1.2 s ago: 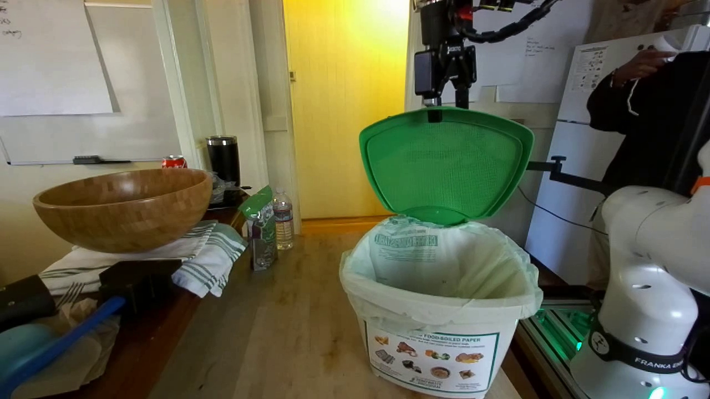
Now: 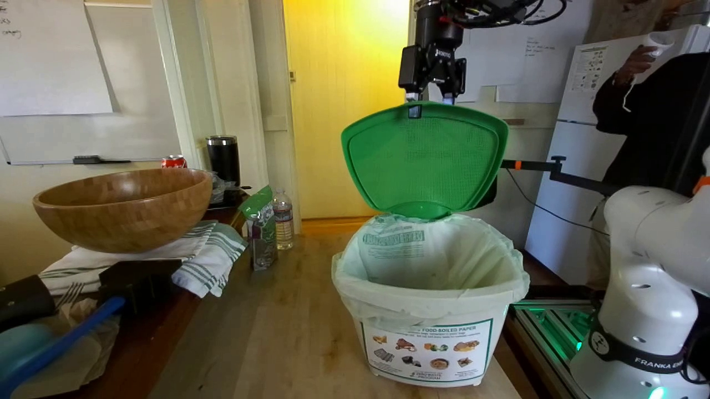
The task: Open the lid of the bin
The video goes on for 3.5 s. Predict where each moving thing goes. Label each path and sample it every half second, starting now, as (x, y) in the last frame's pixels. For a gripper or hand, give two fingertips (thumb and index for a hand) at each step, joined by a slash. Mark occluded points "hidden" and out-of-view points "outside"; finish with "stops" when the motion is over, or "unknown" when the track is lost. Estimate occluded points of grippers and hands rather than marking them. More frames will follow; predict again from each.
white bin with green lid: (428, 243) (410, 240) (392, 238) stops
white VR controller: (657, 44) (653, 46) (653, 46) (652, 48) (650, 43) (653, 34) (656, 25) (655, 21)
human hand: (646, 47)/(657, 50) (640, 51)/(649, 54) (640, 50)/(650, 52) (638, 52)/(648, 54) (637, 47)/(649, 48) (642, 39)/(658, 39) (647, 30)/(666, 29) (648, 27)/(668, 24)
gripper: (445, 120)/(416, 120) (438, 124)/(402, 117) (435, 121)/(395, 112) (437, 116)/(397, 105) (438, 114)/(399, 102) (439, 106)/(402, 93) (449, 100)/(416, 90) (464, 85)/(445, 84)

